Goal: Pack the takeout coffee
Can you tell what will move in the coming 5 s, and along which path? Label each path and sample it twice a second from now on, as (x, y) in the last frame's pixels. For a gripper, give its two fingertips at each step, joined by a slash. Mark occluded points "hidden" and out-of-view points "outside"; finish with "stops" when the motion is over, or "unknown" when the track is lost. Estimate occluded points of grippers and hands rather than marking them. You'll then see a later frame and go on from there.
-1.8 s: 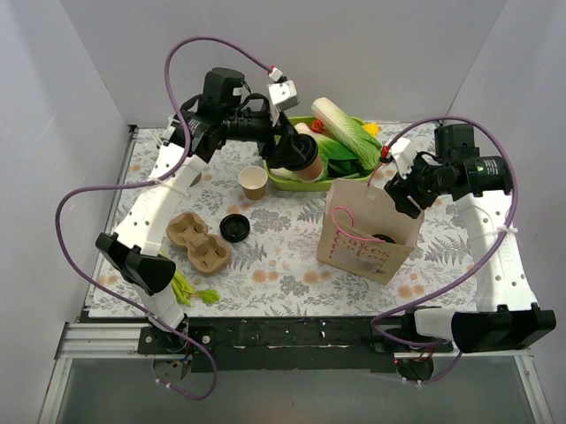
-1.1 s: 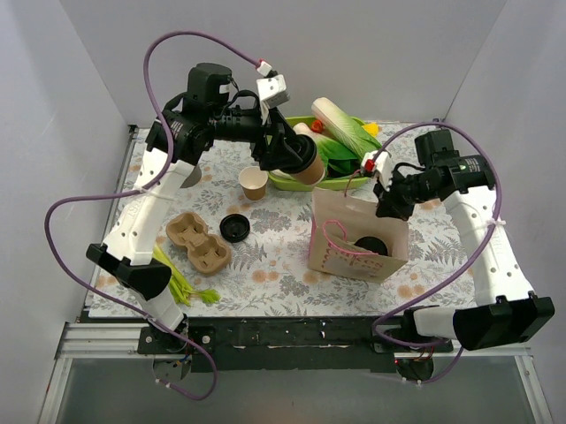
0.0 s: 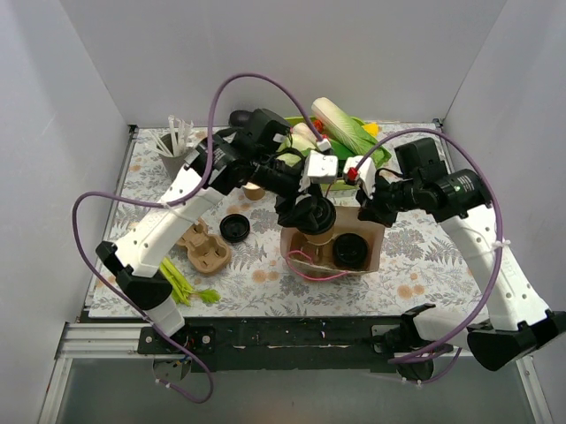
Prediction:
paper bag with pink handles: (332, 243) (332, 248) (331, 253) (328, 254) (325, 256) (325, 257) (323, 256) (320, 253) (321, 251) (321, 249) (323, 244)
brown coffee cup with black lid: (317, 223) (309, 240) (305, 252) (306, 255) (307, 258) (307, 259) (307, 259) (309, 255) (310, 252) stops
brown coffee cup with black lid: (348, 253) (345, 258) (343, 261) (342, 263) (341, 265) (341, 266) (340, 265) (340, 263) (340, 261) (340, 260) (341, 256)
robot's left gripper: (321, 197)/(318, 226) (323, 228)/(313, 256) (321, 232)/(309, 259) (321, 238)/(308, 265) (327, 237)/(313, 263) (321, 240)/(309, 265) (317, 244)/(305, 268) (317, 242)/(306, 265) (320, 238)/(308, 262) (321, 235)/(310, 259) (321, 233)/(311, 257)
robot's right gripper: (359, 216)/(359, 216) (358, 225)/(358, 225) (353, 228)/(353, 228) (355, 226)/(355, 226) (351, 231)/(351, 231) (350, 234)/(350, 234) stops

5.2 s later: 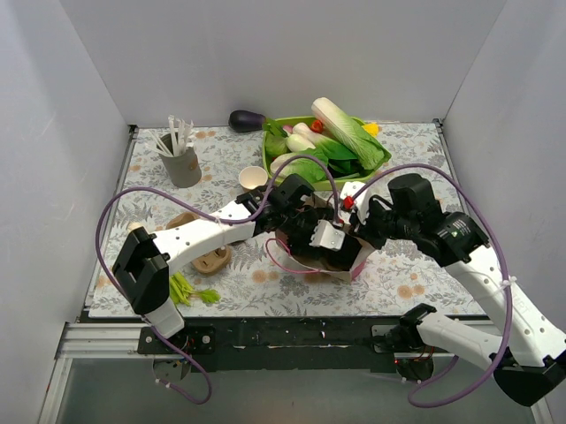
paper bag with pink handles: (325, 242) (326, 238) (326, 238) (328, 238) (329, 239) (330, 235) (335, 228) (336, 220) stops
brown coffee cup with black lid: (310, 247) (310, 245) (310, 245) (310, 244) (312, 240) (316, 233) (321, 227) (322, 223) stops
robot's left gripper: (322, 229)/(314, 254) (322, 224)/(315, 251) (323, 220)/(315, 253) (325, 214)/(318, 248) (327, 210)/(323, 245) (331, 199)/(337, 232) (342, 190)/(353, 220) (339, 127)/(356, 159) (221, 56)/(256, 75) (201, 101)/(234, 112) (200, 101)/(233, 112)
robot's right gripper: (349, 231)/(349, 231) (350, 229)/(350, 229) (350, 229)/(350, 229) (351, 223)/(351, 223) (352, 222)/(352, 222) (355, 216)/(355, 215) (349, 195)/(356, 182) (356, 184)/(371, 162) (387, 142)/(415, 124) (370, 144)/(379, 134) (330, 188)/(330, 187)

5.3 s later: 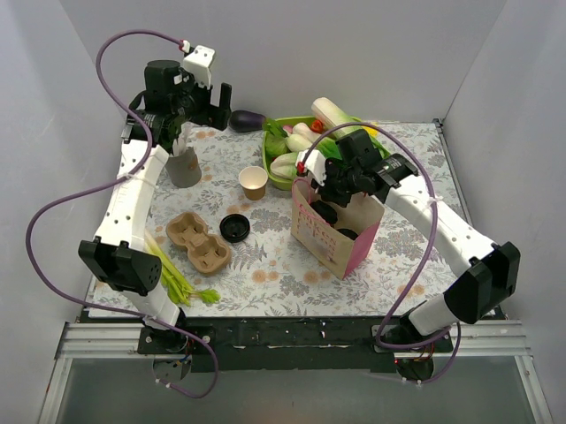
paper bag with pink handles: (336, 218) (336, 219) (335, 224) (334, 227) (334, 228) (334, 229) (333, 229) (331, 230) (331, 236) (335, 245) (330, 244)
brown coffee cup with black lid: (322, 223) (322, 223) (321, 226) (321, 228) (321, 228) (320, 228) (320, 228) (319, 228) (314, 233) (309, 242) (309, 243)
robot's left gripper: (198, 100)/(231, 112) (195, 106)/(229, 118) (194, 107)/(228, 120) (195, 107)/(229, 120) (199, 109)/(232, 122) (219, 114)/(247, 130) (309, 144)/(320, 168) (329, 165)/(331, 183) (318, 194)/(318, 196) (312, 207)/(312, 209) (311, 209)/(312, 211)
robot's right gripper: (322, 198)/(322, 198) (314, 205)/(314, 205) (317, 219)/(317, 219) (318, 222)/(318, 222) (315, 203)/(315, 203) (318, 204)/(319, 199) (337, 218)/(339, 209) (338, 224)/(340, 216) (329, 230)/(332, 217) (323, 257)/(322, 238) (313, 258)/(312, 237)

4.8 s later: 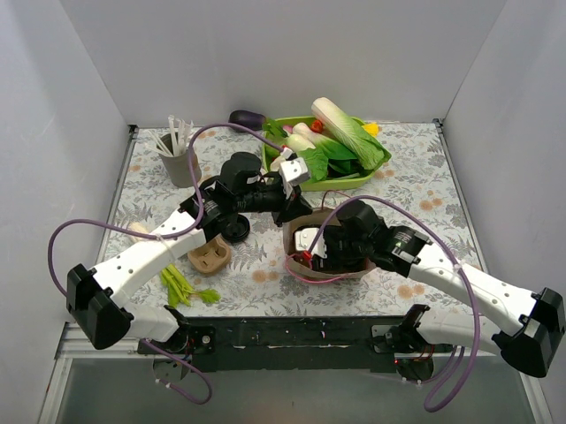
paper bag with pink handles: (331, 245) (330, 244) (331, 245) (330, 246) (332, 247) (331, 246) (330, 243) (329, 239) (328, 235) (329, 231) (330, 228)
brown coffee cup with black lid: (309, 243) (309, 243) (308, 245) (307, 246) (309, 248) (310, 246) (313, 243) (316, 240) (319, 236) (342, 212) (365, 188)
robot's left gripper: (312, 209)/(313, 210) (311, 209)/(312, 211) (310, 212)/(311, 213) (310, 211)/(311, 213) (310, 208)/(311, 209) (310, 206)/(310, 208) (310, 210)/(311, 212) (310, 209)/(310, 210) (309, 209)/(310, 211) (307, 205)/(308, 207) (307, 192)/(308, 193)
robot's right gripper: (314, 260)/(313, 239) (310, 258)/(310, 236) (307, 249)/(306, 241) (312, 252)/(311, 247) (312, 259)/(308, 249) (324, 266)/(318, 253) (315, 240)/(314, 227) (304, 248)/(302, 233) (304, 252)/(302, 239) (312, 230)/(312, 229) (345, 189)/(346, 187)

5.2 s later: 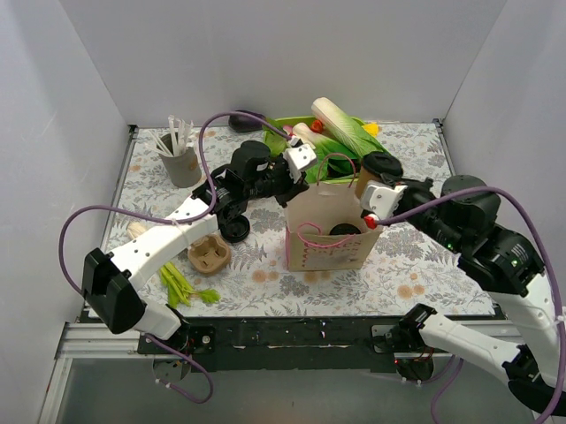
brown coffee cup with black lid: (376, 177) (395, 196) (396, 226) (392, 238) (391, 244) hidden (391, 247) (391, 247) (391, 247) (391, 247) (398, 236)
brown coffee cup with black lid: (343, 242) (341, 237) stops
robot's left gripper: (308, 185)/(309, 187) (306, 175)/(309, 179) (296, 155)/(303, 165) (291, 144)/(298, 155) (286, 146)/(295, 157) (282, 140)/(300, 165) (278, 137)/(298, 162) (278, 138)/(298, 164) stops
robot's right gripper: (381, 176)/(382, 174) (417, 186)/(418, 184) (396, 231)/(397, 230) (389, 237)/(389, 236) (386, 262)/(387, 254) (381, 253)/(388, 235) (385, 256)/(396, 237) (398, 253)/(408, 228) (397, 256)/(404, 230) stops

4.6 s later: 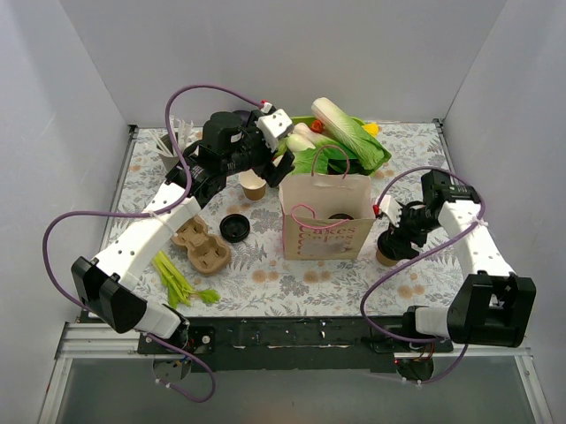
paper bag with pink handles: (326, 216) (326, 217) (326, 217) (326, 217) (326, 218) (323, 221) stops
brown coffee cup with black lid: (391, 247) (401, 232) (392, 169) (350, 184) (314, 198) (310, 212) (307, 224) (305, 227) (304, 230) stops
robot's left gripper: (274, 140)/(294, 166) (275, 140)/(295, 166) (250, 111)/(278, 130) (234, 115)/(264, 130) (220, 127)/(252, 144) (218, 130)/(249, 147) (218, 131)/(249, 148) (219, 132)/(250, 149) (220, 134)/(250, 151) (199, 125)/(233, 138) (160, 121)/(186, 122)
robot's right gripper: (397, 257)/(401, 233) (405, 242)/(411, 221) (399, 157)/(416, 128) (339, 198)/(339, 170) (323, 207)/(319, 183) (320, 222)/(312, 201) (315, 236)/(308, 215) (311, 240)/(304, 219) (313, 236)/(307, 208) (325, 227)/(322, 194) (347, 166)/(365, 127)

